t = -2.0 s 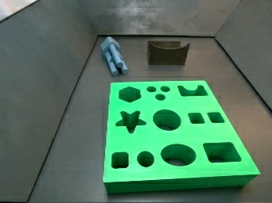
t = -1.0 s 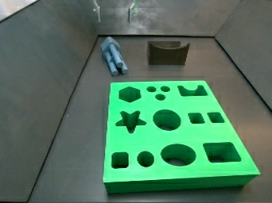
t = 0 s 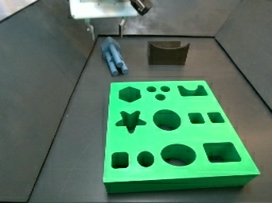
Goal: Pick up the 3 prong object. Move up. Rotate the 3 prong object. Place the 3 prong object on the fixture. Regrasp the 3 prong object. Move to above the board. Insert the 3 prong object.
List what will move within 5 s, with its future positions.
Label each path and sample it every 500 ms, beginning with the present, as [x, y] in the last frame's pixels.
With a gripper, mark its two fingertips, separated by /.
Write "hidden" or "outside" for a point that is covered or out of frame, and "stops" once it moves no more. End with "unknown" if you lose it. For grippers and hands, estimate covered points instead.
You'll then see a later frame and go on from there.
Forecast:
blue three-prong object: [113, 54] [113, 54] [112, 54] [110, 55] [111, 56] [111, 49] [113, 37] [125, 23] [119, 24] [112, 24] [107, 23]
gripper: [120, 38]/[96, 41] [120, 46]/[97, 49] [119, 53]/[97, 58] [113, 55]/[103, 57] [114, 56]/[104, 58] [114, 50]/[103, 52] [117, 38]/[107, 40] [127, 26]/[116, 27] [126, 28]/[116, 28] stops

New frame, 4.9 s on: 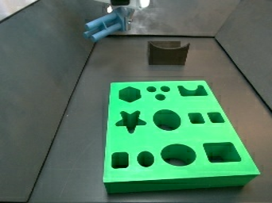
blue three-prong object: [108, 23] [104, 23] [103, 22] [104, 20] [109, 19] [114, 18] [117, 18] [119, 18] [119, 22] [119, 36] [122, 42]
gripper: [125, 29]/[117, 27] [124, 29]/[118, 26] [122, 30]/[120, 26] [120, 30]/[122, 26] [118, 30]/[124, 26] [117, 29]/[125, 26] [116, 29]/[126, 27] [116, 28]/[127, 27] [115, 32]/[126, 32] [116, 46]/[126, 46] [111, 51]/[133, 50]

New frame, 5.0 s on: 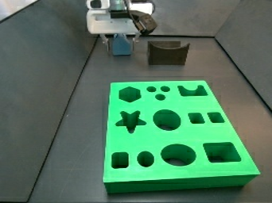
gripper: [111, 51]/[133, 50] [110, 38]/[133, 37] [108, 23]/[133, 21] [109, 29]/[132, 24] [111, 30]/[129, 23] [115, 31]/[126, 23] [119, 31]/[122, 22] [123, 31]/[118, 23] [128, 30]/[114, 23] [131, 29]/[111, 25] [132, 27]/[109, 26]

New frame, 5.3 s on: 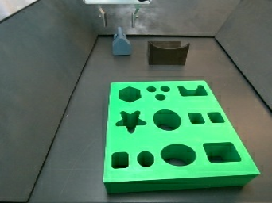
blue three-prong object: [122, 42] [122, 42] [121, 42] [120, 39] [119, 36] [119, 23] [118, 11] [118, 0] [128, 2] [143, 5] [156, 4]
gripper: [133, 27]/[108, 27] [132, 33]/[108, 34] [132, 46]/[109, 46] [128, 53]/[115, 53] [126, 45]/[116, 45] [127, 34]/[116, 34] [126, 18]/[115, 19] [126, 1]/[113, 1] [137, 11]/[123, 12] [152, 16]/[138, 16] [165, 13]/[152, 15]

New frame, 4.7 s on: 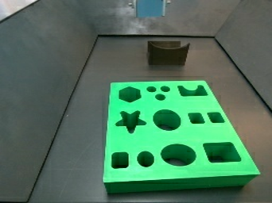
blue three-prong object: [149, 6] [161, 3] [170, 5] [172, 11] [171, 18] [171, 26] [171, 35] [171, 37] [172, 39] stops
gripper: [157, 16]/[143, 17] [170, 10]/[156, 11] [181, 9]/[167, 10] [182, 9]/[168, 9] [182, 9]/[168, 9] [179, 31]/[166, 30] [179, 42]/[166, 42] [184, 43]/[160, 43] [191, 26]/[161, 27] [197, 3]/[164, 4] outside

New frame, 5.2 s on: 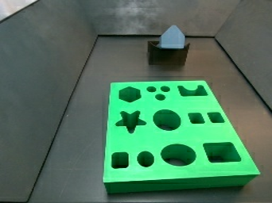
blue three-prong object: [172, 39] [172, 39] [172, 39] [172, 39] [172, 39] [172, 39] [172, 39] [172, 39] [172, 33] [172, 23] [172, 13]
gripper: outside outside outside outside outside outside outside [189, 23]/[161, 23] [185, 42]/[159, 43] [179, 37]/[166, 37] [180, 19]/[166, 19]

